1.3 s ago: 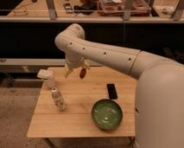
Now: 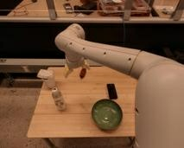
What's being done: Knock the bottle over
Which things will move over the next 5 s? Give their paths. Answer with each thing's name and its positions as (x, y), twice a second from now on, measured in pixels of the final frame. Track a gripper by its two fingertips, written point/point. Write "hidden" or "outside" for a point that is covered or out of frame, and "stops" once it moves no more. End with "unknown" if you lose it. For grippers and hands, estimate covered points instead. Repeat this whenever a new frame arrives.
robot's right gripper: (87, 70)/(68, 78) (87, 70)/(68, 78) (86, 70)/(67, 77) (67, 68)/(57, 71) (52, 71)/(51, 71) (52, 71)/(51, 71) (39, 85)/(38, 86) (37, 92)/(37, 93) (40, 93)/(39, 94) (40, 93)/(39, 94) (41, 93)/(39, 95)

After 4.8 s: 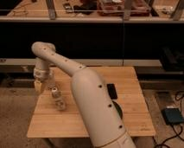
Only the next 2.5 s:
small clear bottle with white label: (59, 99) (59, 99) (59, 99) (59, 99) (62, 99) (72, 103)
robot's right gripper: (41, 93)/(40, 94) (41, 93)/(38, 95) (38, 94)/(37, 95) (42, 102)/(41, 103) (49, 103)/(48, 104) (70, 103)/(68, 105)

